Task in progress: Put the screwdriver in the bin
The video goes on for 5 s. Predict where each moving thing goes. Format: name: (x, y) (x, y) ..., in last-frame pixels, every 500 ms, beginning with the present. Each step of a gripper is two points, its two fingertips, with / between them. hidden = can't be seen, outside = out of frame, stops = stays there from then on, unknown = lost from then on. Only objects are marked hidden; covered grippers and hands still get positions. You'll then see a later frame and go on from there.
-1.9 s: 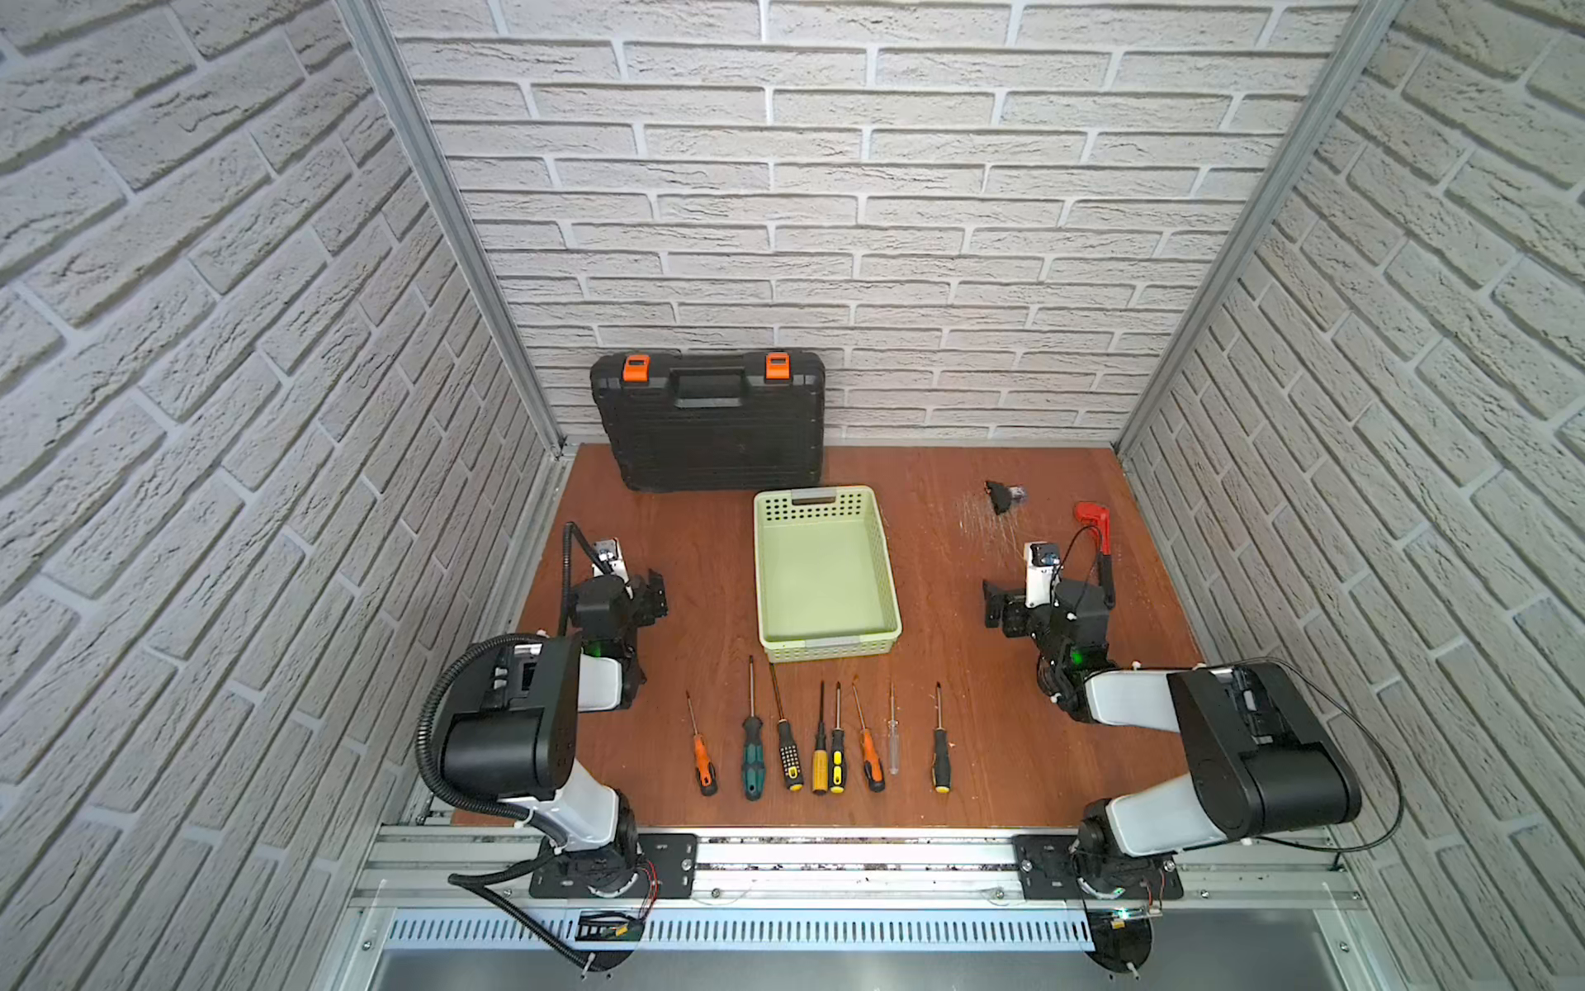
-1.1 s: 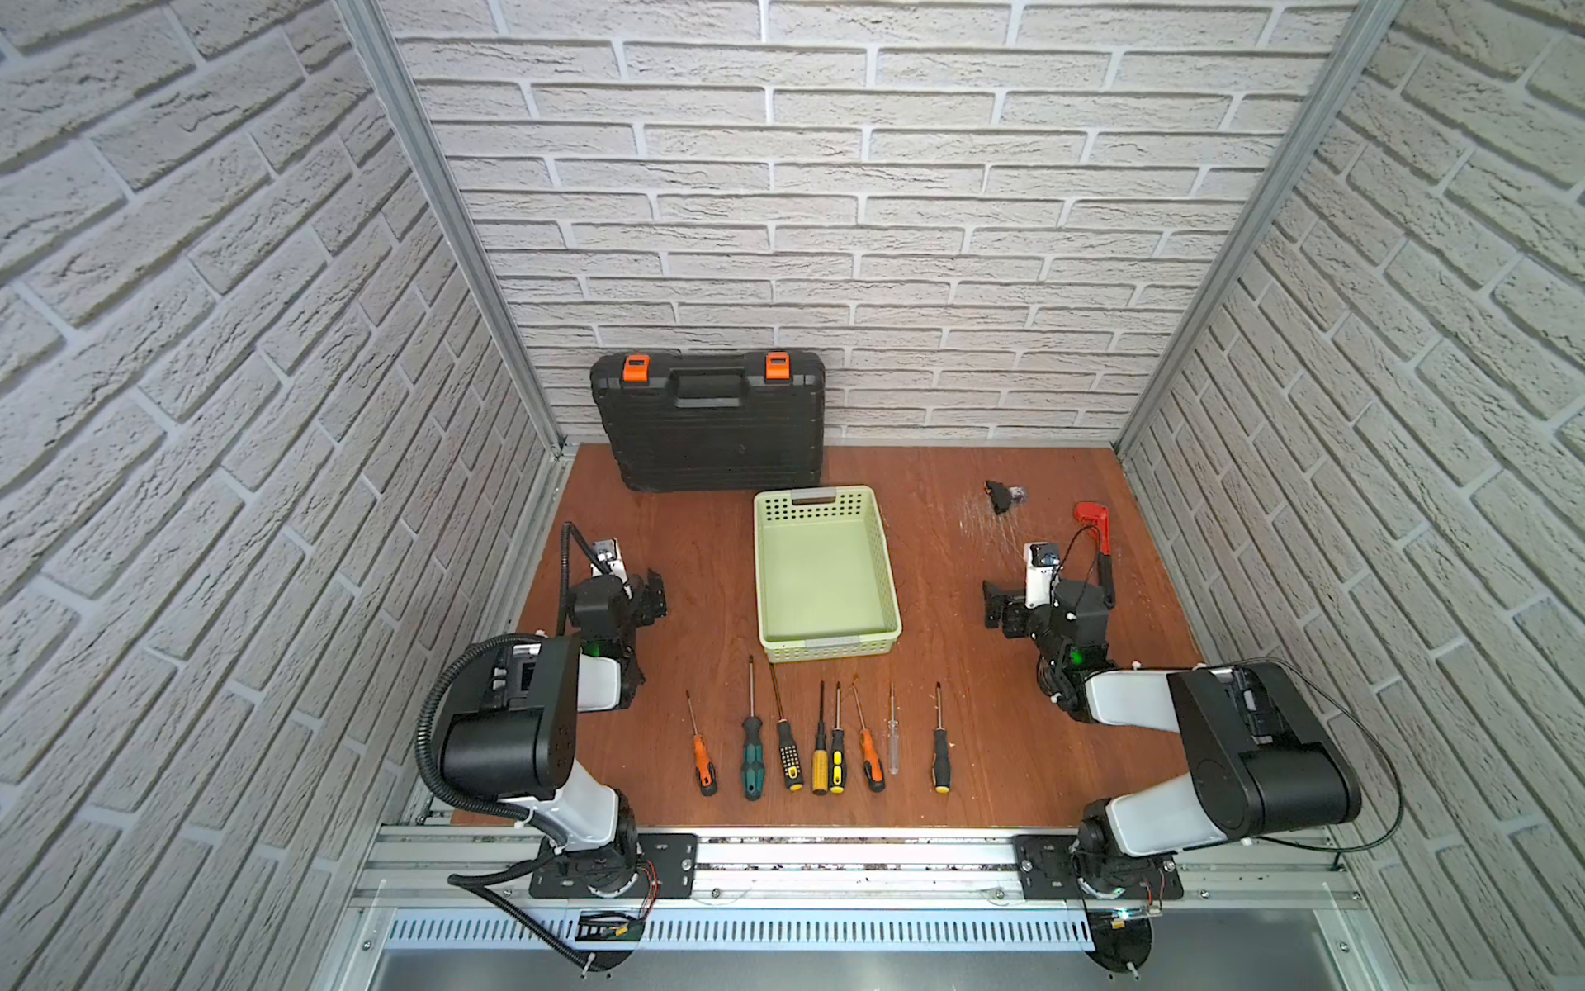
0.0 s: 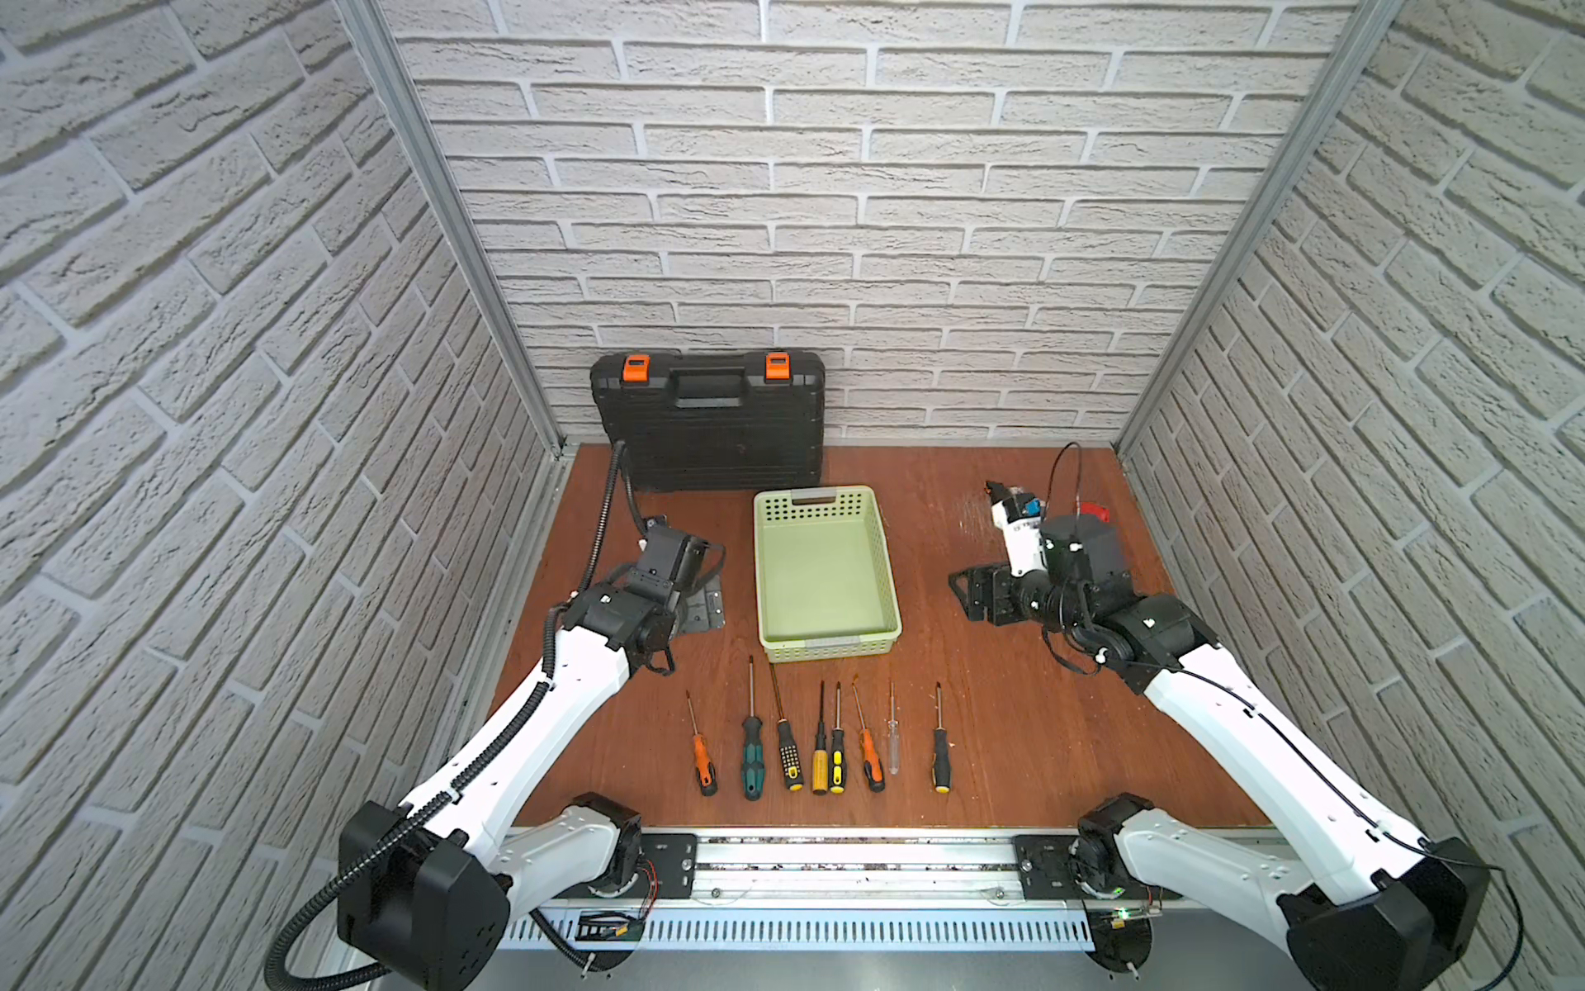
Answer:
short orange and black screwdriver: (701, 751) (701, 751) (703, 743) (716, 688) (749, 621) (797, 574) (801, 586) stops
robot's left gripper: (645, 610)/(709, 599) (687, 748)/(725, 737) (691, 766)/(722, 754) (701, 761)/(711, 756) (753, 583)/(764, 580) (800, 582)/(810, 581) (803, 600)/(812, 599) (798, 598)/(823, 596) (777, 556)/(809, 555) (738, 570)/(773, 568) (708, 561)/(744, 557)
robot's right gripper: (949, 578)/(996, 573) (923, 636)/(968, 632) (907, 634)/(948, 630) (899, 627)/(938, 623) (897, 617)/(933, 613) (913, 610)/(949, 606) (917, 633)/(955, 628) (927, 665)/(964, 662) (928, 713)/(962, 711) (925, 754)/(956, 754) (928, 761)/(944, 760)

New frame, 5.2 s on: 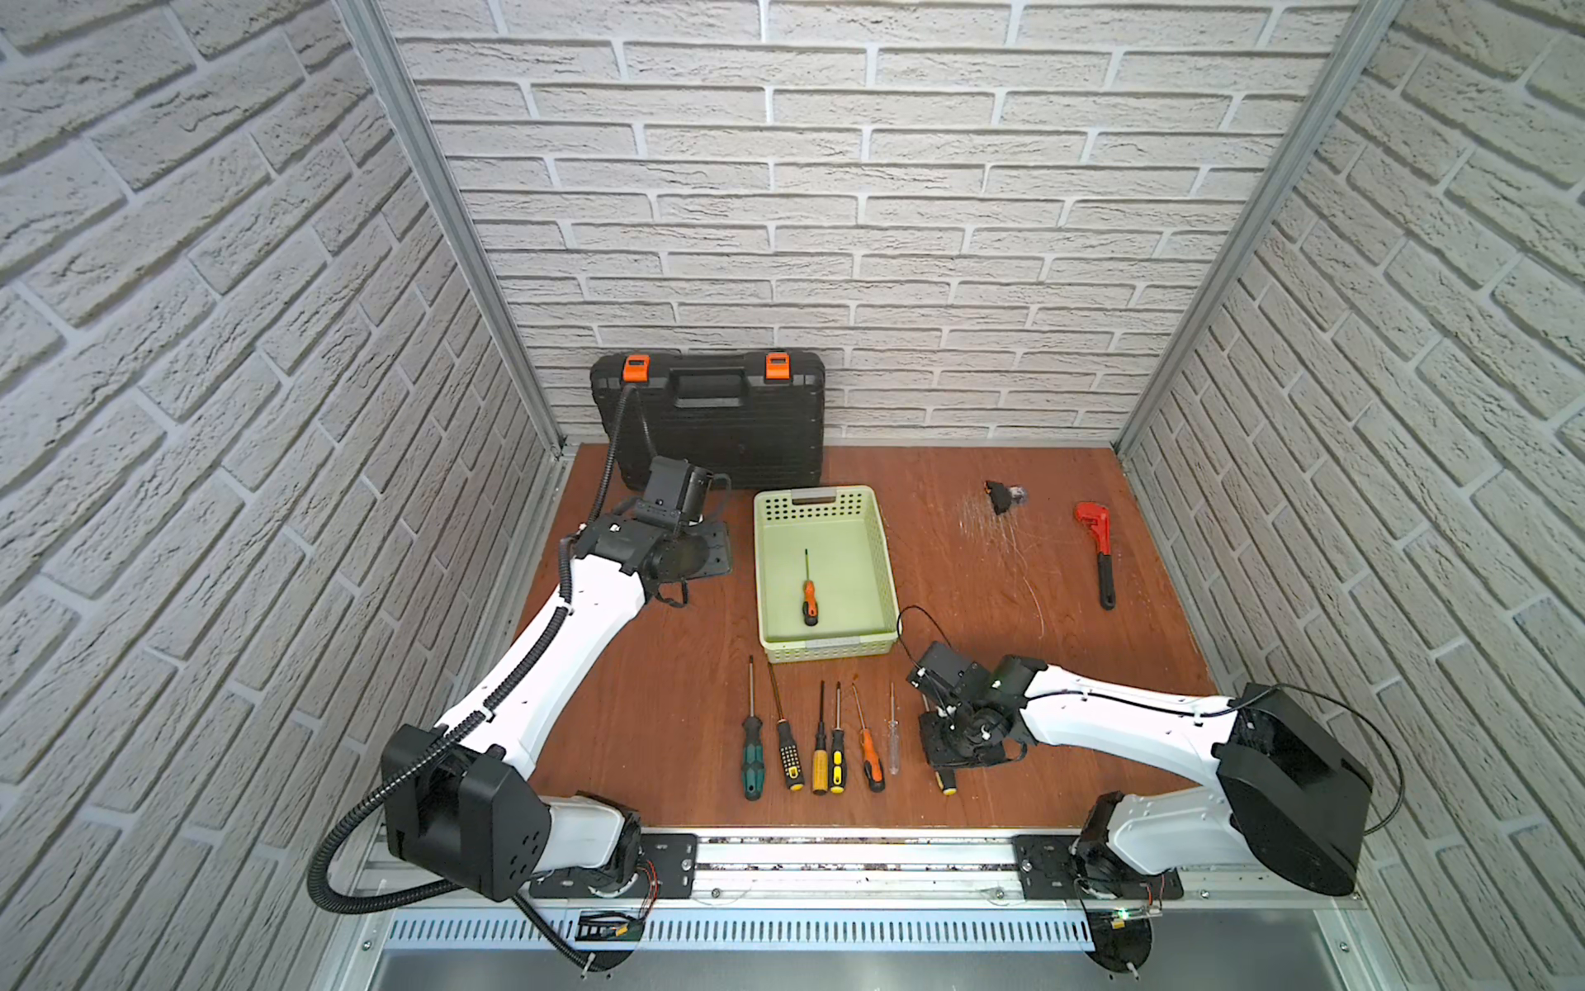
black screwdriver with yellow cap: (941, 746) (956, 738) (924, 583) (840, 579) (827, 587) stops
green-handled screwdriver: (753, 738) (753, 738) (753, 738) (753, 738) (753, 738) (753, 738) (753, 738) (753, 738) (748, 738) (739, 727) (725, 632)
robot's left gripper: (691, 556)/(728, 550) (682, 553)/(718, 546) (671, 541)/(707, 532) (652, 565)/(689, 553) (645, 576)/(682, 564) (642, 597)/(678, 582) (696, 670)/(728, 661) (735, 757)/(770, 751) (737, 758)/(763, 754) (728, 763)/(746, 758) (728, 624)/(747, 619)
robot's right gripper: (928, 761)/(940, 760) (945, 747)/(956, 747) (919, 590)/(930, 591) (825, 586)/(835, 586) (817, 594)/(826, 594) (816, 593)/(830, 593) (814, 558)/(832, 555) (852, 620)/(870, 616) (844, 613)/(861, 609) stops

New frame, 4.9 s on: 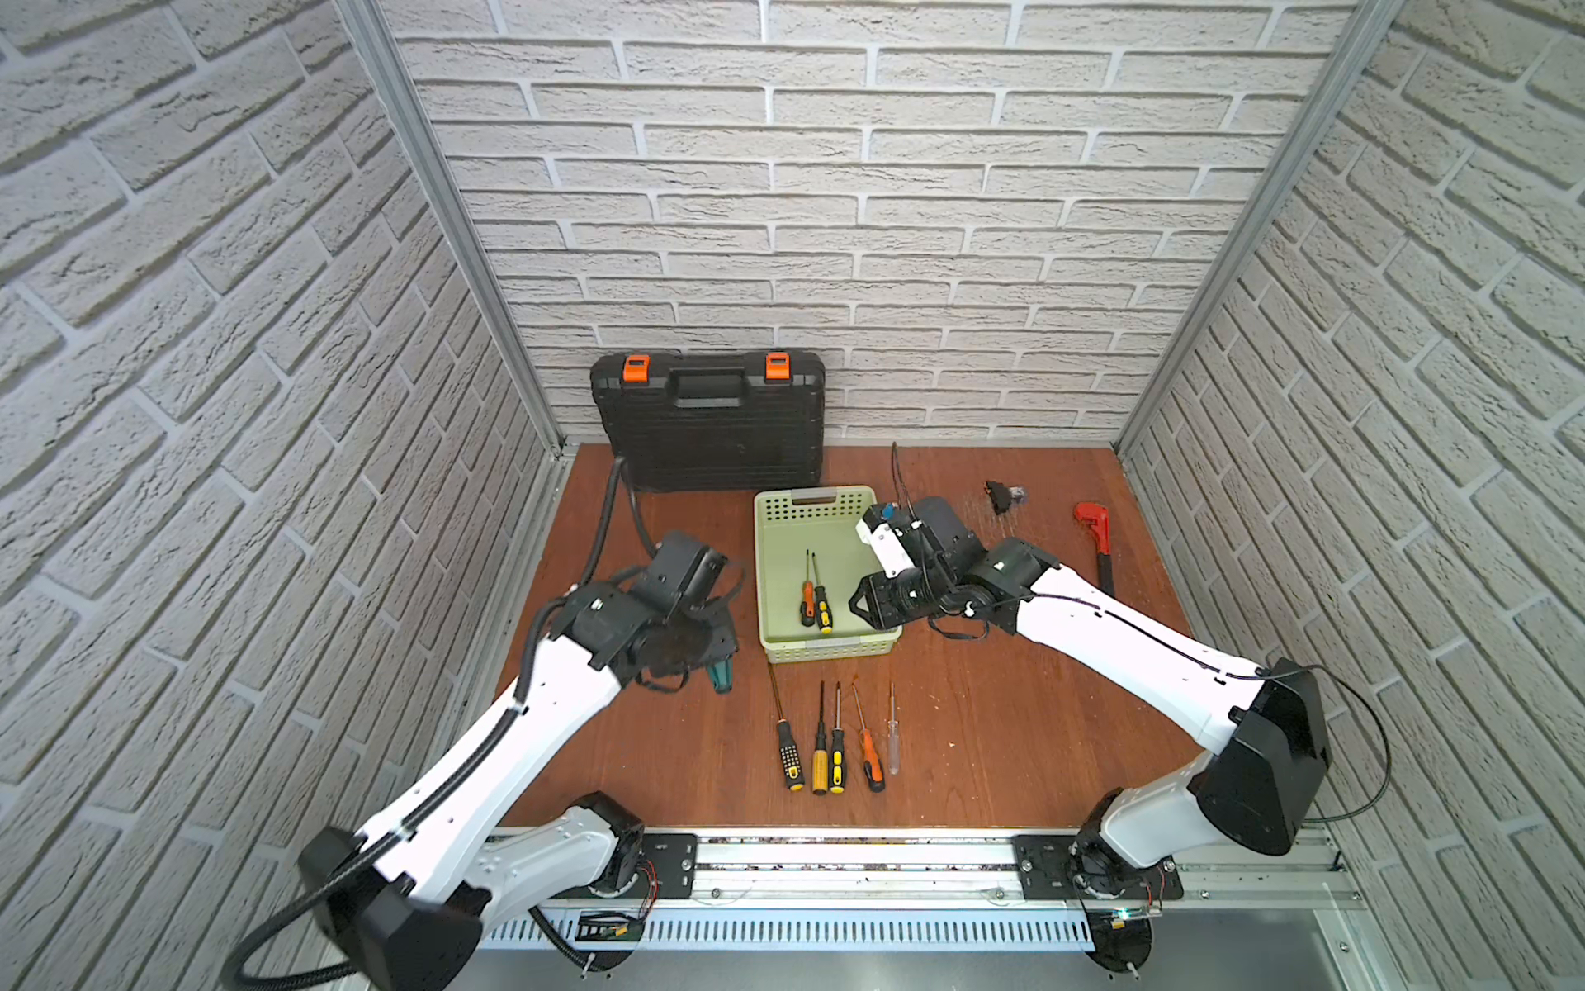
green-handled screwdriver: (716, 639) (783, 582) stops
clear-handled screwdriver: (892, 733) (892, 733) (892, 733) (892, 733) (892, 733) (892, 733) (892, 733) (892, 733) (896, 733) (948, 758) (954, 635)
robot's left gripper: (714, 647)/(733, 641) (778, 590)/(795, 588) (787, 596)/(803, 594) (789, 601)/(804, 599) (787, 591)/(813, 587) (749, 593)/(780, 587) (714, 599)/(746, 591) (700, 598)/(732, 590) (690, 598)/(723, 589) (687, 579)/(720, 570) (685, 574)/(718, 565)
robot's right gripper: (848, 607)/(866, 602) (870, 611)/(888, 606) (884, 617)/(902, 613) (890, 646)/(910, 641) (891, 656)/(912, 651) (895, 726)/(922, 722) (879, 741)/(900, 738) (880, 737)/(899, 735) (885, 739)/(892, 738) (939, 765)/(946, 764) (941, 630)/(949, 630)

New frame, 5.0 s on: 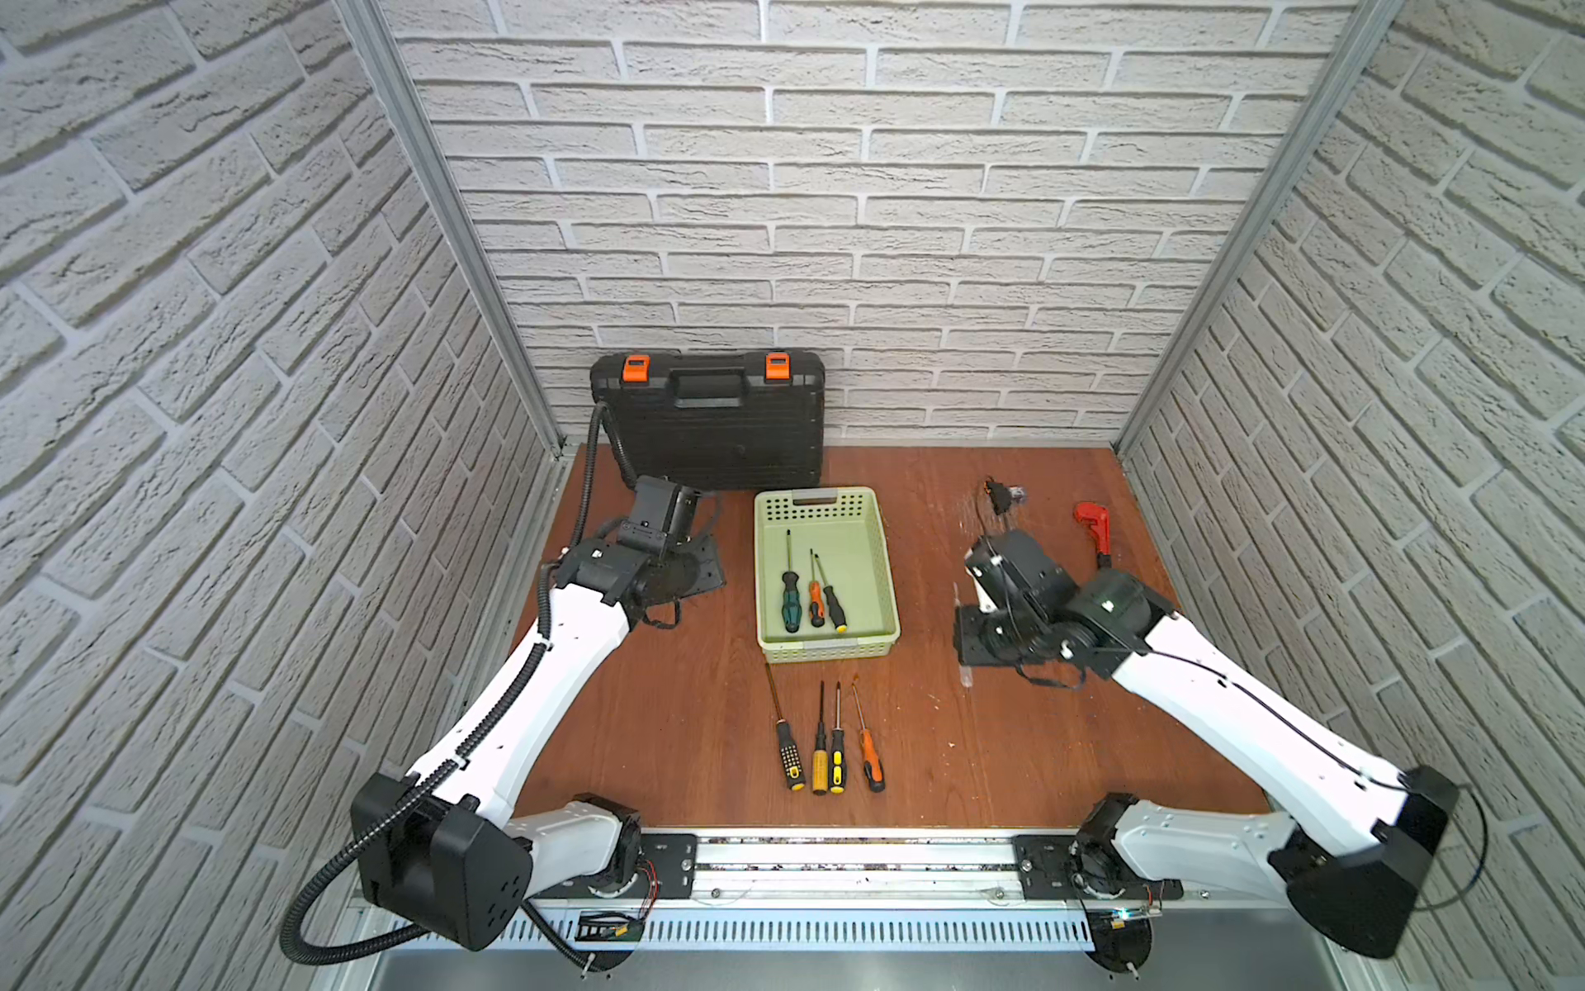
clear-handled screwdriver: (961, 639) (857, 580) (844, 590) stops
black screwdriver with yellow dots: (785, 738) (785, 738) (785, 738) (785, 738) (785, 738) (785, 738) (785, 738) (785, 738) (784, 738) (769, 738) (741, 727)
robot's left gripper: (686, 573)/(719, 564) (670, 597)/(705, 586) (666, 612)/(700, 600) (663, 616)/(697, 603) (659, 619)/(697, 605) (682, 649)/(721, 639) (740, 736)/(776, 735) (766, 751)/(804, 749) (773, 755)/(801, 753) (766, 762)/(783, 760) (735, 763)/(753, 760)
robot's right gripper: (951, 642)/(959, 643) (846, 580)/(852, 579) (835, 598)/(841, 597) (841, 596)/(847, 595) (835, 603)/(852, 599) (842, 574)/(859, 570) (850, 614)/(869, 606) stops

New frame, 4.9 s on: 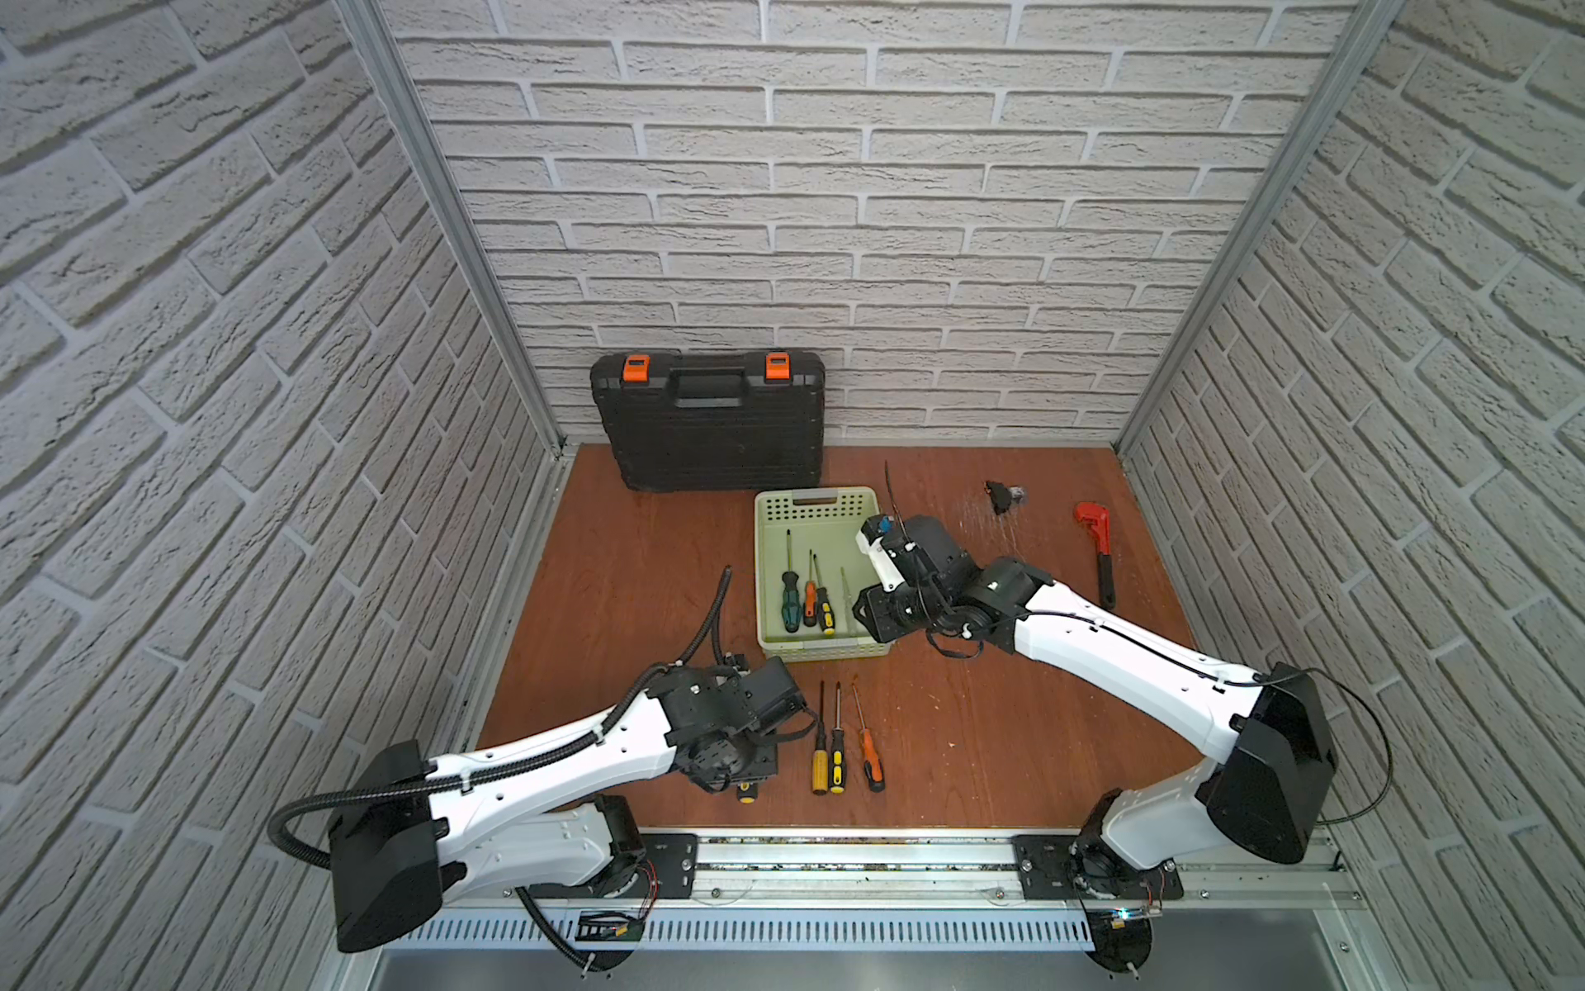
black screwdriver with yellow dots: (743, 743) (731, 621) (768, 571) (790, 575) (796, 577) (803, 583) stops
long orange and black screwdriver: (869, 743) (869, 743) (869, 743) (869, 743) (869, 743) (869, 743) (869, 743) (869, 743) (867, 743) (862, 746) (911, 758)
robot's left gripper: (741, 766)/(759, 764) (717, 641)/(736, 636) (771, 584)/(788, 583) (789, 596)/(804, 595) (794, 596)/(811, 595) (794, 601)/(820, 600) (784, 588)/(813, 587) (738, 622)/(772, 619) (724, 631)/(758, 628) (712, 631)/(746, 627) (708, 627)/(742, 622)
robot's right gripper: (852, 613)/(871, 607) (851, 610)/(871, 604) (869, 617)/(889, 610) (863, 625)/(883, 619) (861, 627)/(880, 621) (861, 628)/(880, 622) (867, 644)/(888, 637) (860, 747)/(894, 734) (850, 765)/(879, 754) (853, 764)/(864, 759) (903, 772)/(912, 769)

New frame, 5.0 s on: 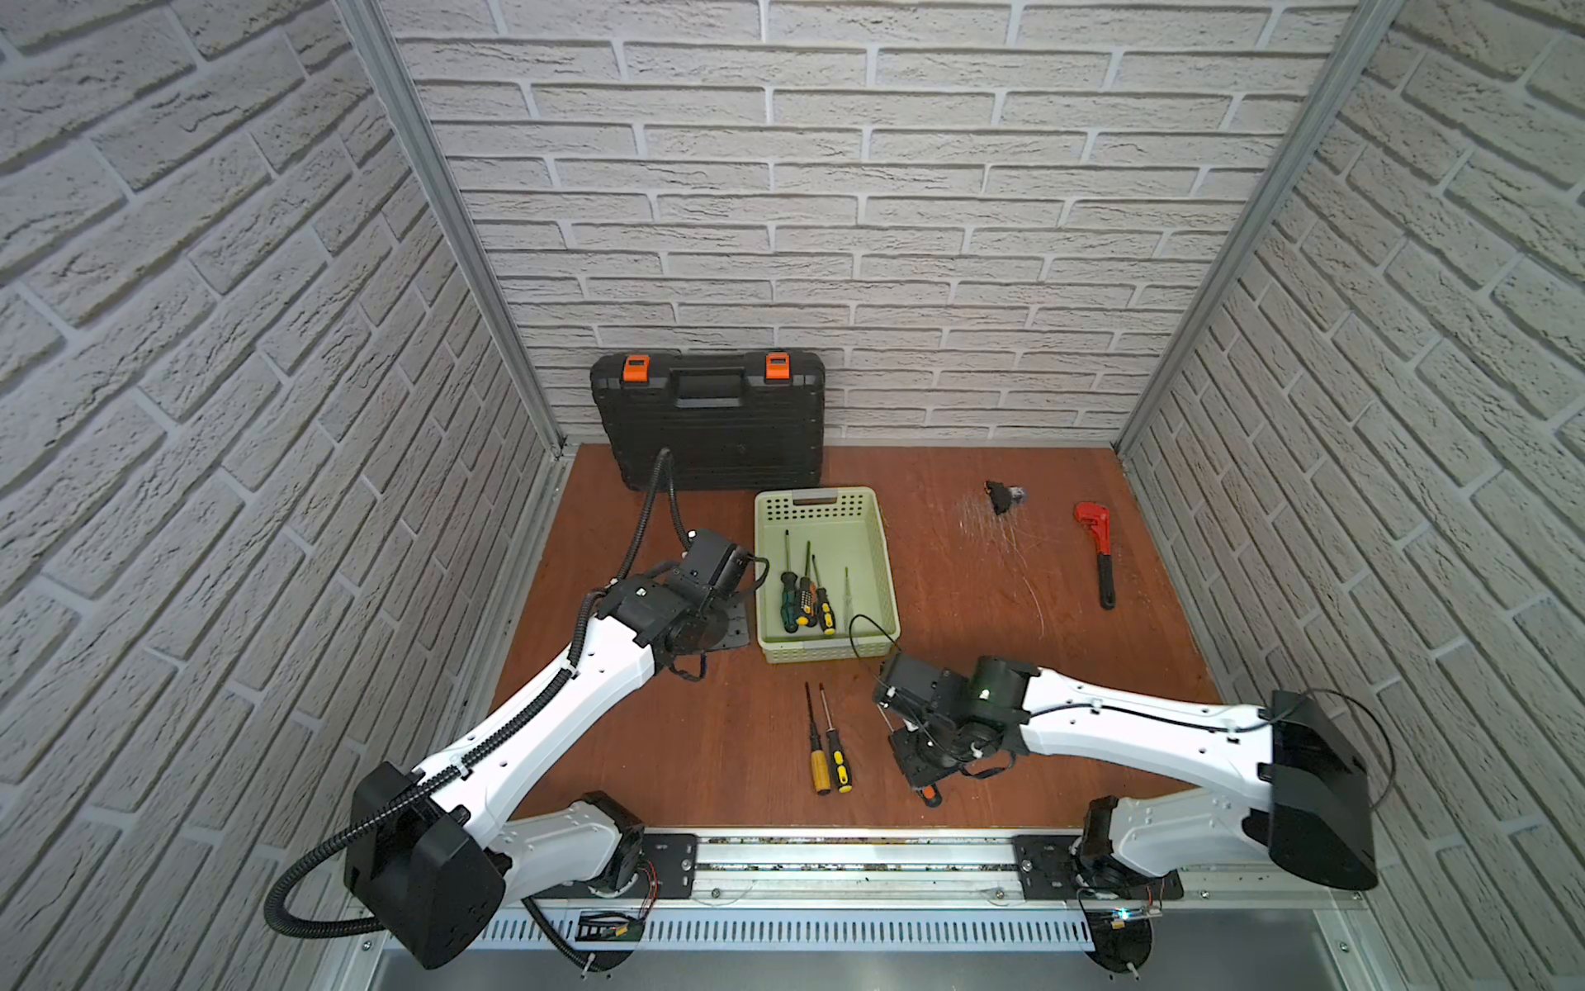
long orange and black screwdriver: (911, 758) (896, 669) (849, 590) (837, 597) stops
robot's left gripper: (708, 627)/(742, 622) (711, 618)/(744, 612) (699, 637)/(732, 629) (693, 643)/(728, 634) (690, 646)/(725, 637) (695, 633)/(731, 624) (706, 633)/(742, 626) (753, 705)/(787, 707) (786, 747)/(820, 750) (796, 757)/(828, 759) (799, 766)/(828, 766)
robot's right gripper: (903, 772)/(912, 769) (884, 675)/(892, 671) (839, 592)/(847, 591) (823, 600)/(831, 599) (825, 605)/(833, 605) (822, 603)/(834, 602) (818, 579)/(837, 577) (849, 607)/(868, 600) (871, 638)/(892, 631) stops

